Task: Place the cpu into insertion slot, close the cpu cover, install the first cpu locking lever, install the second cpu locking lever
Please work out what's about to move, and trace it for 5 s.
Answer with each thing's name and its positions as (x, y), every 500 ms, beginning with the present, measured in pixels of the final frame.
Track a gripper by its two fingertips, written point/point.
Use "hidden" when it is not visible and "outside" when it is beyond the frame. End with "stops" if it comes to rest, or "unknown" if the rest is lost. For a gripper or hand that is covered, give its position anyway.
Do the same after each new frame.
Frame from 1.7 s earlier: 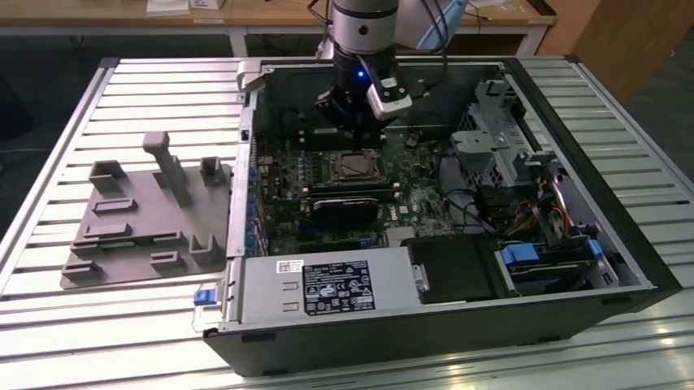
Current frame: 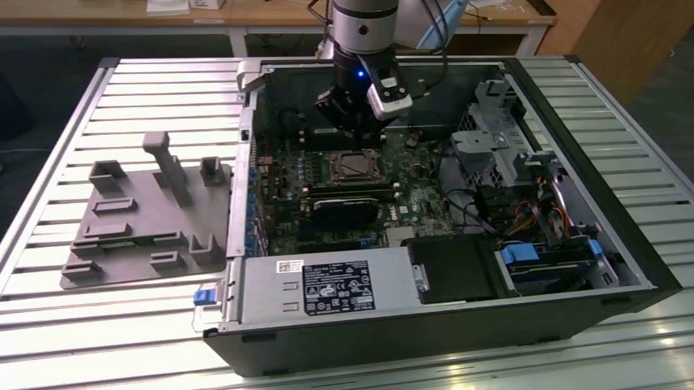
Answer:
gripper: (357, 152)/(357, 152) (358, 155)/(357, 155) (358, 159)/(358, 159) (359, 163)/(359, 163) (359, 167)/(359, 167) (358, 170)/(358, 170) (357, 171)/(356, 171) (356, 172)/(355, 172) (355, 174)/(354, 174) (353, 176)/(352, 176) (349, 177)/(349, 177)

